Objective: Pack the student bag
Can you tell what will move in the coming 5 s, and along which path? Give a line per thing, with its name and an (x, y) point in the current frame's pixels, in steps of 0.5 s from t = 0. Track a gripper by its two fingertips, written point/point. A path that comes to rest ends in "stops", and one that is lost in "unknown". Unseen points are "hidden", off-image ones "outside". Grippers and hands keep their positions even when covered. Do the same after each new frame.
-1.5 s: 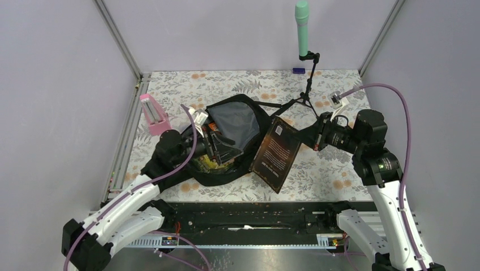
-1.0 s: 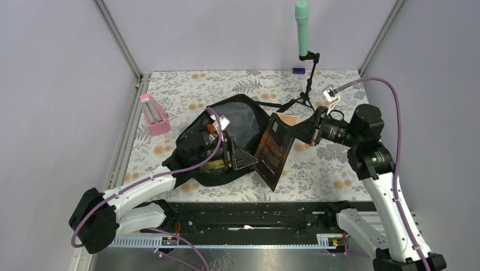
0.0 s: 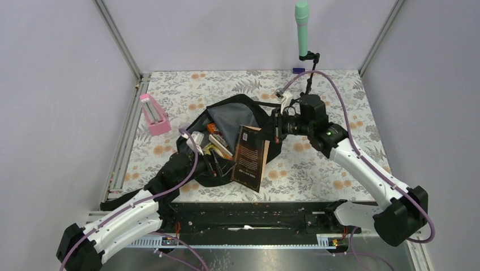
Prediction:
dark brown paperback book: (251, 158) (249, 163) (248, 169) (244, 165) (239, 158) (241, 153) (242, 149) (242, 147) (246, 142) (247, 137) (234, 135)
robot's left gripper: (224, 159)/(236, 161) (226, 164)/(236, 165) (230, 165)/(237, 165) (233, 162)/(234, 162) (225, 159)/(226, 159) (227, 150)/(227, 150) (227, 147)/(227, 148) (222, 146)/(222, 146) (185, 138)/(206, 136) (167, 146)/(189, 142) (178, 148)/(187, 147)
robot's right gripper: (256, 135)/(256, 135) (255, 146)/(255, 146) (255, 146)/(255, 146) (256, 145)/(256, 145) (258, 142)/(270, 137) (255, 155)/(262, 149) (248, 157)/(253, 151) (248, 153)/(248, 153) (258, 147)/(259, 146) (247, 141)/(249, 141) (224, 130)/(225, 129)

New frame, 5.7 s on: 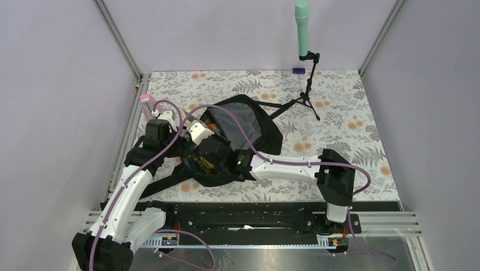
dark brown paperback book: (218, 133) (222, 137) (229, 140) (233, 142) (234, 141) hidden hidden (231, 135) stops
robot's right gripper: (213, 135)/(214, 133) (222, 145)/(223, 144) (233, 152)/(234, 151) (240, 155)/(241, 154) (239, 152)/(240, 151) (240, 142)/(242, 141) (238, 133)/(239, 132) (232, 139)/(243, 132) (243, 147)/(263, 136) (268, 138)/(287, 137) (259, 126)/(269, 127)

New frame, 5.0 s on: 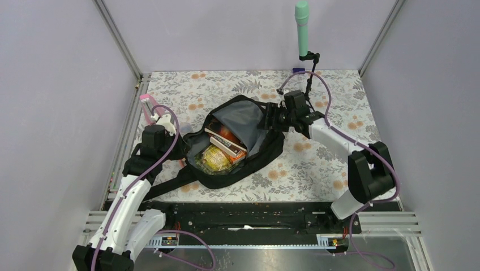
dark brown paperback book: (231, 135) (246, 135) (264, 135) hidden hidden hidden hidden hidden hidden hidden hidden
black backpack: (234, 142) (246, 142) (261, 141) stops
robot's left gripper: (190, 147)/(190, 147) (198, 147)/(198, 147) (222, 148)/(222, 148) (210, 141)/(221, 142) (210, 126)/(228, 128) (204, 129)/(224, 131) (203, 141)/(223, 144) (208, 145)/(220, 147) (214, 146)/(215, 147) stops
robot's right gripper: (259, 126)/(270, 127) (268, 111)/(268, 111) (265, 129)/(265, 129) (248, 145)/(248, 145) (238, 155)/(239, 154) (257, 145)/(276, 138) (279, 162)/(296, 157) (271, 169)/(287, 165) (282, 171)/(284, 171) (288, 157)/(292, 156) (273, 166)/(286, 162)

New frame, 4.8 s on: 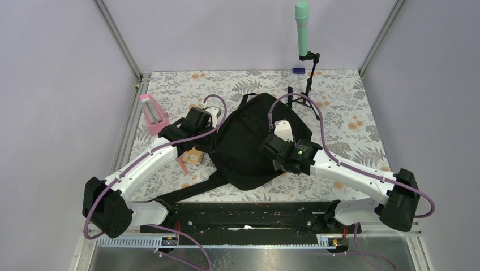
robot's left gripper: (215, 148)/(215, 148) (215, 148)/(215, 148) (215, 148)/(215, 148) (215, 148)/(215, 148) (215, 148)/(215, 148) (215, 148)/(215, 148) (215, 148)/(215, 148) (215, 148)/(215, 148) (213, 146)/(213, 146) (198, 134)/(213, 140) (221, 153)/(230, 163)
robot's right gripper: (279, 161)/(290, 158) (270, 168)/(281, 166) (277, 168)/(282, 166) (280, 167)/(280, 167) (273, 177)/(273, 177) (258, 178)/(258, 178) (246, 178)/(246, 178) (233, 179)/(233, 179) (223, 172)/(223, 172) (225, 166)/(225, 166) (232, 164)/(232, 164)

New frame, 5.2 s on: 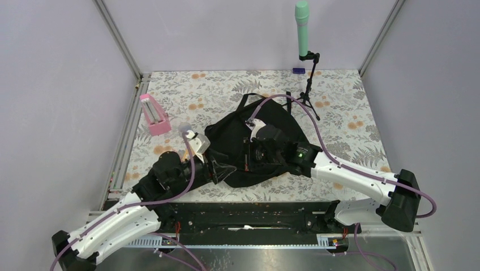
robot's left gripper: (229, 157)/(236, 167) (233, 163)/(240, 174) (233, 164)/(235, 167) (236, 165)/(236, 166) (236, 167)/(236, 167) (234, 165)/(235, 165) (233, 165)/(234, 165) (233, 165)/(233, 165) (233, 164)/(233, 164) (229, 161)/(229, 161) (223, 156)/(223, 156)
robot's right gripper: (233, 165)/(233, 165) (234, 165)/(234, 165) (234, 165)/(234, 165) (234, 164)/(234, 164) (235, 158)/(243, 157) (254, 169)/(266, 162) (239, 175)/(247, 163) (234, 173)/(239, 165) (235, 171)/(236, 170) (236, 171)/(236, 171) (240, 175)/(240, 175)

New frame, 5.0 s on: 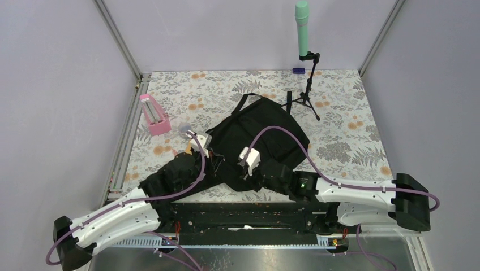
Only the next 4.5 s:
robot's left gripper: (222, 155)/(223, 155) (214, 146)/(214, 146) (215, 140)/(216, 140) (219, 132)/(219, 132) (224, 129)/(225, 129) (224, 131)/(224, 131) (224, 132)/(224, 132) (224, 132)/(224, 132) (224, 132)/(224, 133) (228, 138)/(228, 138)
robot's right gripper: (241, 175)/(241, 175) (248, 177)/(248, 177) (256, 175)/(256, 175) (262, 175)/(262, 175) (266, 177)/(268, 175) (245, 166)/(259, 153) (225, 159)/(238, 148) (229, 152)/(238, 145) (231, 153)/(231, 153) (237, 163)/(237, 163)

